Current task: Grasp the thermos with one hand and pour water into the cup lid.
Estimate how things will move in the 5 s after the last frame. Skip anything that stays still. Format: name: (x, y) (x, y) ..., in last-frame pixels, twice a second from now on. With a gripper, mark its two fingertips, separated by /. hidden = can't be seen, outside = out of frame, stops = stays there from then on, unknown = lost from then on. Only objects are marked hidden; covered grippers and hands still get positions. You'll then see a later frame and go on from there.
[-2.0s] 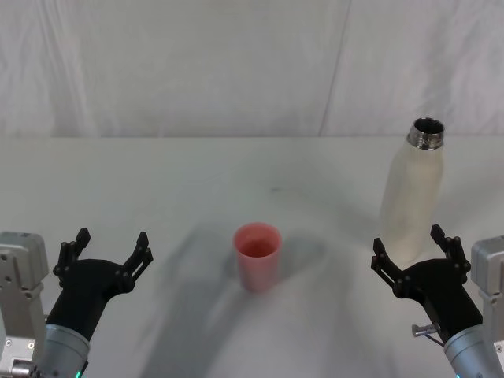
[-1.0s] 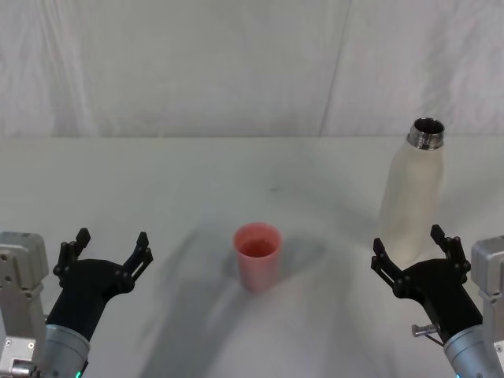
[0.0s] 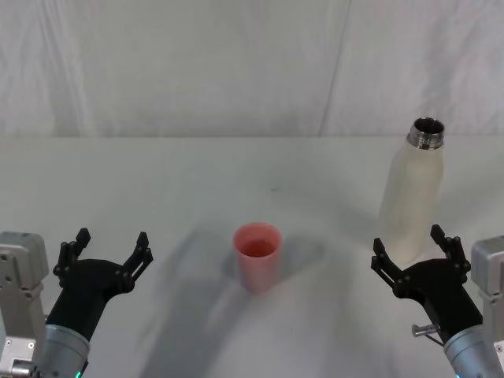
robot's right gripper: (378, 240)/(433, 229) (391, 239)/(446, 231) (388, 234)/(441, 227) (393, 229)/(445, 224) (398, 223)/(449, 220) (394, 216)/(444, 212) (390, 207)/(439, 201) (390, 199)/(439, 194) (385, 196)/(434, 190) (377, 192)/(425, 185) (375, 190)/(423, 184)

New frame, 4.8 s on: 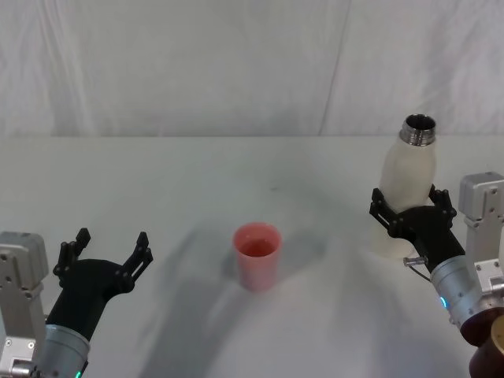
cream thermos bottle: (405, 189) (405, 189) (404, 186) (403, 175) (395, 162) (374, 161) (348, 177) (333, 199) (332, 210) (337, 210) (343, 209)
robot's right gripper: (376, 190)/(423, 184) (376, 190)/(423, 184) (376, 190)/(422, 184) (377, 179)/(424, 168) (367, 168)/(415, 143) (342, 170)/(385, 134) (325, 196)/(359, 155) (314, 221)/(338, 177) (319, 231)/(337, 187) (325, 230)/(339, 186) (331, 229)/(343, 185)

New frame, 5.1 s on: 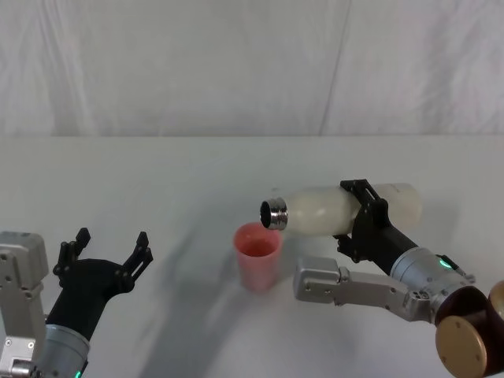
cream thermos bottle: (344, 209) (347, 207) (346, 207) (347, 205) (350, 198) (350, 194) (349, 193) (348, 192) (347, 191) (349, 189) (350, 187)
robot's right gripper: (332, 229)/(344, 186) (335, 228)/(345, 184) (335, 228)/(343, 185) (337, 225)/(343, 182) (339, 219)/(345, 176) (340, 215)/(345, 172) (340, 214)/(344, 171) (339, 213)/(343, 170) (339, 211)/(342, 168) (339, 210)/(343, 167) (341, 208)/(345, 165)

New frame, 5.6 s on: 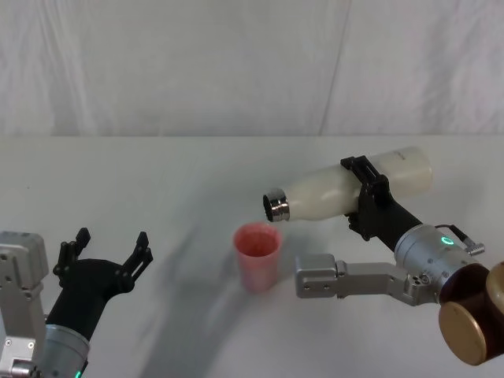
cream thermos bottle: (350, 185) (350, 184) (350, 184) (350, 183) (347, 185) (346, 184) (351, 179) (363, 169) (388, 167) (411, 174) (435, 180)
robot's right gripper: (341, 206)/(344, 163) (341, 206)/(344, 163) (340, 206)/(342, 163) (341, 204)/(345, 161) (334, 207)/(345, 162) (331, 206)/(347, 162) (333, 197)/(358, 153) (341, 183)/(380, 144) (363, 175)/(410, 146) (390, 174)/(440, 159) (404, 184)/(453, 176)

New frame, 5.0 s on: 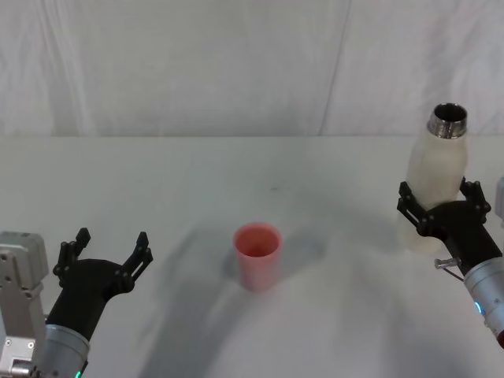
cream thermos bottle: (435, 180) (433, 186) (432, 192) (430, 198) (429, 198) (428, 199) stops
robot's right gripper: (404, 184)/(453, 176) (404, 194)/(451, 188) (404, 197)/(450, 192) (404, 198)/(451, 193) (403, 198)/(450, 193) (404, 198)/(450, 193) (402, 198)/(452, 193) (404, 198)/(453, 193) (405, 199)/(455, 194) (402, 201)/(451, 195) (402, 205)/(451, 199)

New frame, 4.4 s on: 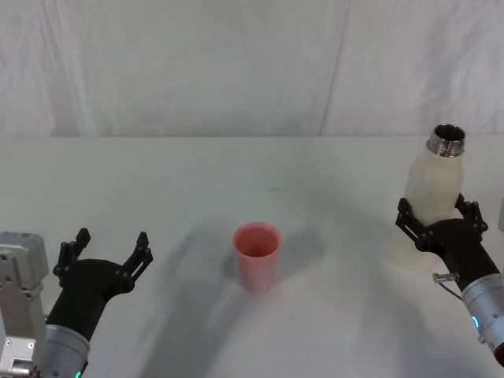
robot's right gripper: (402, 200)/(451, 195) (402, 204)/(451, 198) (403, 207)/(453, 201) (408, 209)/(459, 202) (419, 220)/(472, 214) (409, 237)/(462, 230) (386, 252)/(437, 241) (366, 259)/(415, 246) stops

